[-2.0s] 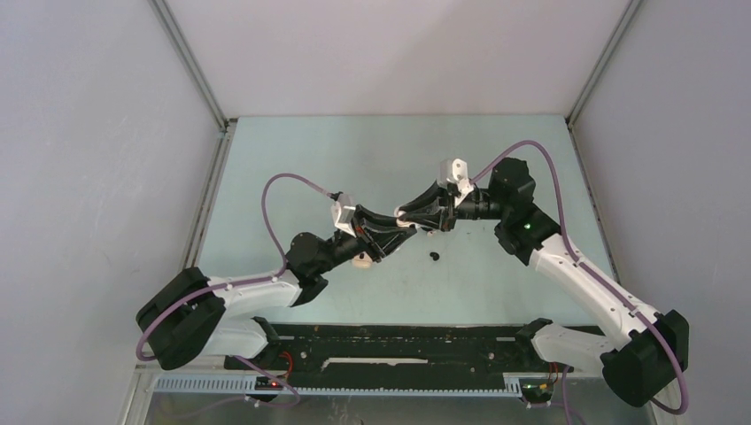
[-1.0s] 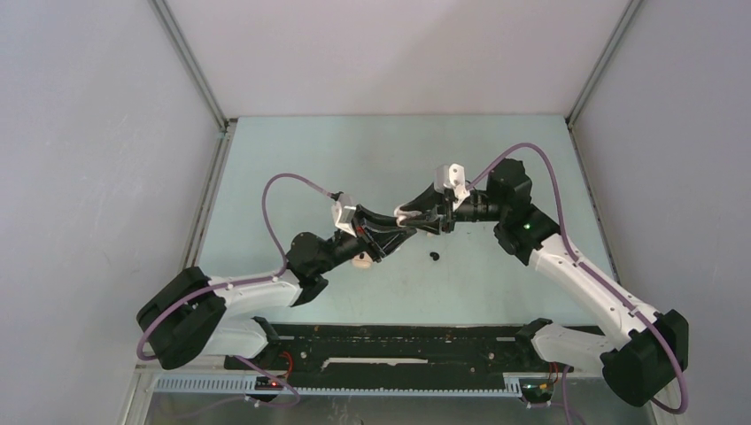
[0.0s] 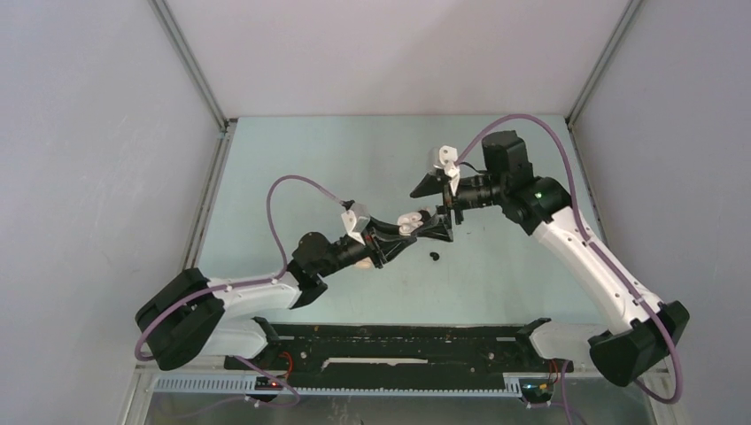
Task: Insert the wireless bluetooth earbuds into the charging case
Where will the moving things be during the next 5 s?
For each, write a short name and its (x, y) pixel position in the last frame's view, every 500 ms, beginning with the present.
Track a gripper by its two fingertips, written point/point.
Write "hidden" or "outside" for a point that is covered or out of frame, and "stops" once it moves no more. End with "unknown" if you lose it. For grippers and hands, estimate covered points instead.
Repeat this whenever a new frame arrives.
white charging case: (410, 223) (407, 231) (406, 234) (406, 236) (406, 236) (405, 233) (388, 236) (361, 243) (354, 236) (352, 234) (347, 230)
robot's left gripper: (413, 232)/(416, 237) (413, 238)/(415, 243) (412, 241)/(414, 246) (412, 242)/(415, 247) (411, 242)/(414, 248) (411, 241)/(413, 246) (390, 241)/(394, 245) (362, 251)/(366, 254) (354, 242)/(358, 244) stops
robot's right gripper: (410, 233)/(410, 197) (408, 249)/(403, 216) (410, 244)/(408, 213) (409, 241)/(409, 211) (411, 240)/(412, 211) (412, 238)/(410, 207) (431, 213)/(437, 202) (408, 227)/(414, 218) (390, 226)/(395, 217) (395, 236)/(399, 226) (396, 243)/(400, 230)

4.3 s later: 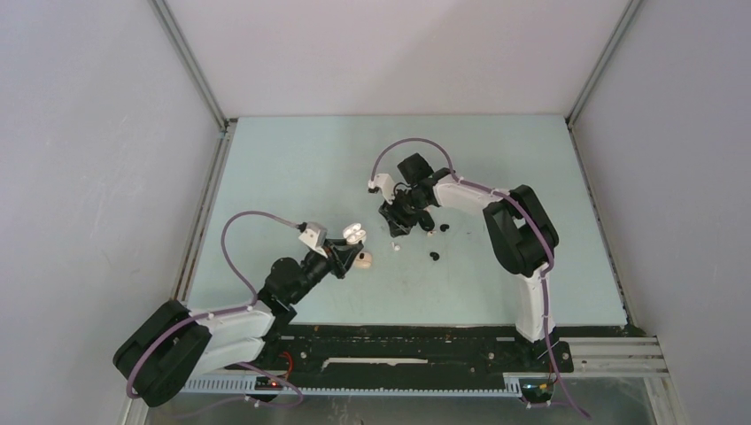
white charging case: (354, 235) (349, 231) (343, 227) (337, 223) (332, 219) (328, 218) stops
robot's left gripper: (357, 241)/(361, 243) (357, 240)/(361, 243) (350, 235)/(355, 238) (342, 229)/(346, 231) (338, 226)/(343, 228) (332, 223)/(337, 225) stops
robot's right gripper: (393, 235)/(397, 225) (396, 240)/(401, 228) (396, 247)/(400, 233) (396, 255)/(399, 242) (397, 261)/(398, 250) (393, 265)/(393, 256) (390, 264)/(391, 255) (388, 262)/(389, 253) stops

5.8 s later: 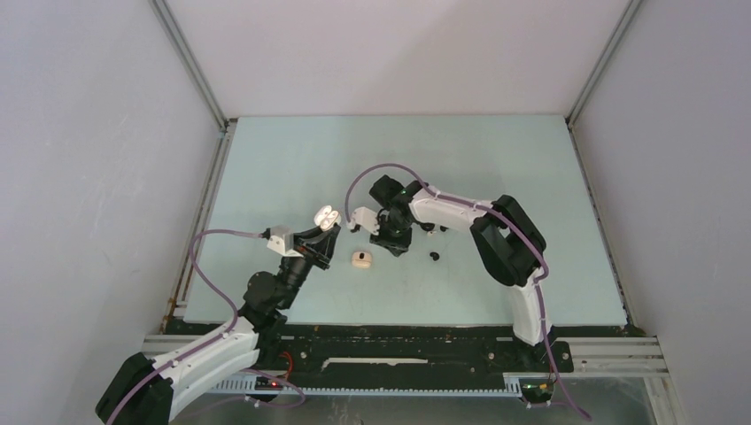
white charging case: (326, 218) (337, 221) (366, 198) (370, 197) (373, 199) (378, 200) (379, 203) (379, 203) (378, 203) (378, 204) (386, 210)
white earbud: hidden hidden (410, 158) (407, 171) (396, 177) (390, 186) (387, 198) (387, 200) (386, 201) (383, 203) (390, 211)
robot's left gripper: (332, 223)/(337, 225) (341, 227)/(345, 229) (371, 205)/(375, 208) (376, 202)/(380, 205) (379, 207)/(384, 210) (384, 207)/(389, 211) (386, 209)/(391, 213) (386, 210)/(390, 214) (384, 210)/(389, 214) (384, 209)/(388, 213) (390, 216)/(394, 220)
robot's right gripper: (397, 253)/(397, 248) (410, 207)/(412, 203) (409, 162)/(411, 157) (406, 174)/(409, 169) (393, 178)/(396, 173) (388, 187)/(391, 183) (386, 198)/(389, 193) (386, 199)/(389, 194) (386, 202)/(389, 197) (382, 219)/(393, 195) (433, 212)/(441, 177)

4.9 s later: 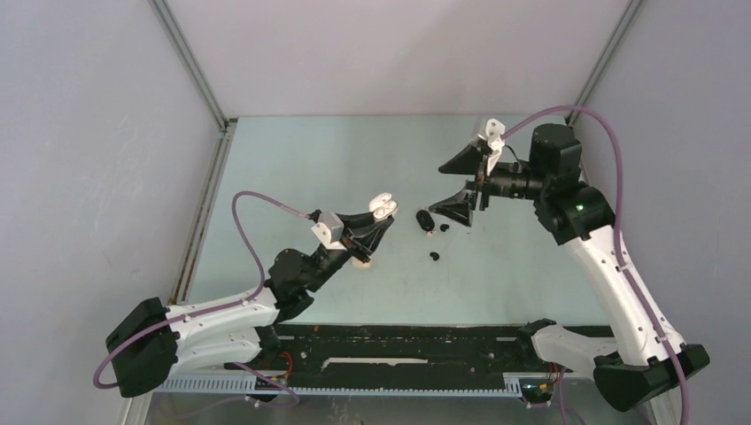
white charging case: (383, 207) (404, 237) (406, 256) (411, 265) (411, 267) (412, 268) (414, 266) (414, 254) (403, 244) (391, 234) (380, 227)
white earbud: (387, 207) (409, 238) (410, 259) (414, 267) (414, 269) (415, 270) (417, 271) hidden hidden hidden hidden
robot's left gripper: (388, 213)/(392, 217) (407, 245)/(410, 250) (406, 264)/(408, 269) (411, 271)/(412, 277) (411, 273)/(413, 279) (412, 274)/(413, 280) (415, 272)/(417, 278) (414, 258)/(417, 262) (403, 228)/(407, 229) (390, 235)/(395, 234) (379, 239)/(387, 238)
robot's right gripper: (428, 207)/(437, 171) (442, 258)/(449, 231) (429, 266)/(430, 236) (423, 273)/(423, 243) (420, 274)/(421, 246) (419, 276)/(419, 248) (424, 293)/(417, 261) (438, 271)/(440, 236) (440, 247)/(453, 219) stops

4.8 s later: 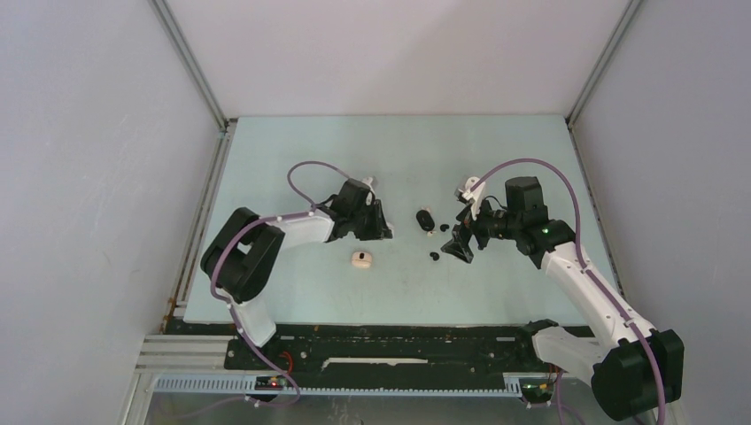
beige charging case: (361, 259) (361, 259) (361, 259) (361, 259) (361, 259) (365, 268) (370, 277) (372, 285) (366, 280) stops
robot's left gripper: (385, 237)/(390, 237) (363, 237)/(375, 237) (337, 240)/(351, 240) (344, 238)/(357, 238) (360, 246)/(372, 244) (381, 269)/(393, 269) (331, 250)/(344, 247) (308, 267)/(327, 261) (315, 265)/(333, 261) (338, 277)/(352, 276) (363, 280)/(377, 280)
robot's right gripper: (442, 247)/(456, 219) (442, 248)/(456, 220) (436, 252)/(447, 226) (422, 225)/(430, 213) (415, 239)/(423, 225) (426, 232)/(434, 219) (400, 271)/(400, 258) (391, 307)/(391, 300) (376, 270)/(378, 264) (394, 249)/(398, 241) (404, 243)/(408, 236)

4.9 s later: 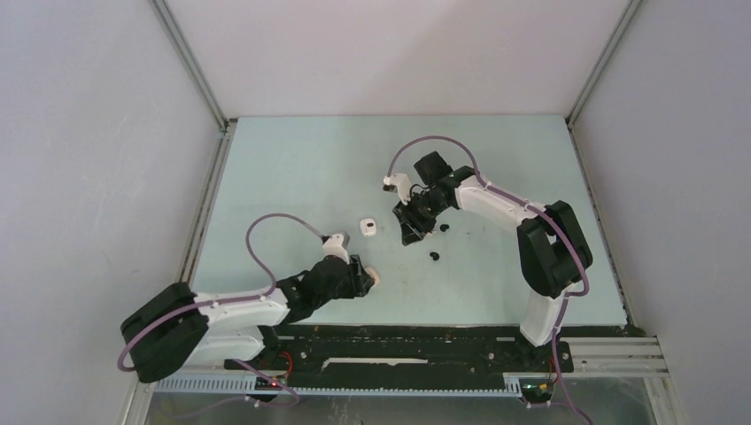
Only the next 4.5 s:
beige charging case: (370, 277) (382, 276) (384, 276) (384, 276) (384, 277) (387, 270) (402, 253) (411, 256) hidden (405, 263)
robot's left gripper: (360, 281)/(373, 281) (367, 278)/(381, 278) (328, 268)/(346, 266) (322, 269)/(340, 268) (322, 269)/(340, 267) (324, 269)/(342, 268) (363, 255)/(376, 256) (399, 255)/(404, 260) (407, 260)/(411, 262) (408, 259)/(409, 261)
robot's right gripper: (404, 243)/(408, 236) (406, 248)/(413, 239) (383, 282)/(395, 261) (378, 284)/(392, 261) (382, 281)/(392, 264) (386, 277)/(393, 264) (405, 261)/(408, 245) (414, 264)/(417, 247) (411, 270)/(412, 253) (420, 262)/(427, 232)

